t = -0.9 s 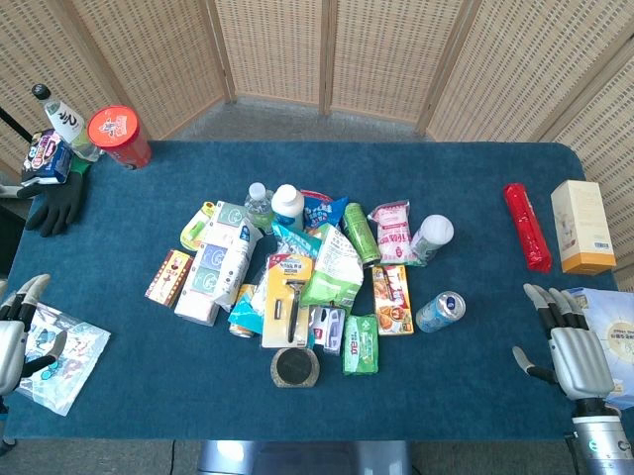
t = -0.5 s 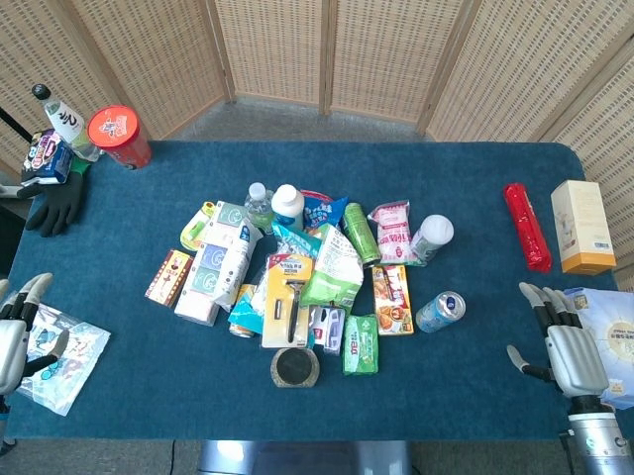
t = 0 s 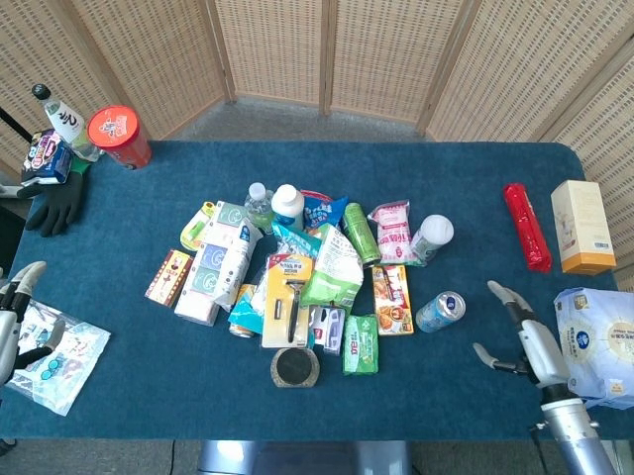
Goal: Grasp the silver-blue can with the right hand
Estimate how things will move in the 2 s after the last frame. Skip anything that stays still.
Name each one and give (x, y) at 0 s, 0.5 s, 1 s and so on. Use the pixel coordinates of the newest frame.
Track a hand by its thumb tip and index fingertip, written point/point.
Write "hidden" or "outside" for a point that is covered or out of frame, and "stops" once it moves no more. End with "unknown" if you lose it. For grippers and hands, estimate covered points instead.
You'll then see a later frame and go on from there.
silver-blue can: (440, 312) (440, 312) (435, 310) (445, 312) (463, 315)
left robot hand: (61, 322)/(44, 263) (57, 322)/(38, 263) (52, 326)/(31, 266) (42, 331)/(18, 272) (42, 334)/(16, 277)
right robot hand: (474, 345)/(489, 283) (442, 341)/(450, 282) (426, 335)/(435, 275) (429, 317)/(440, 268) (447, 306)/(450, 291)

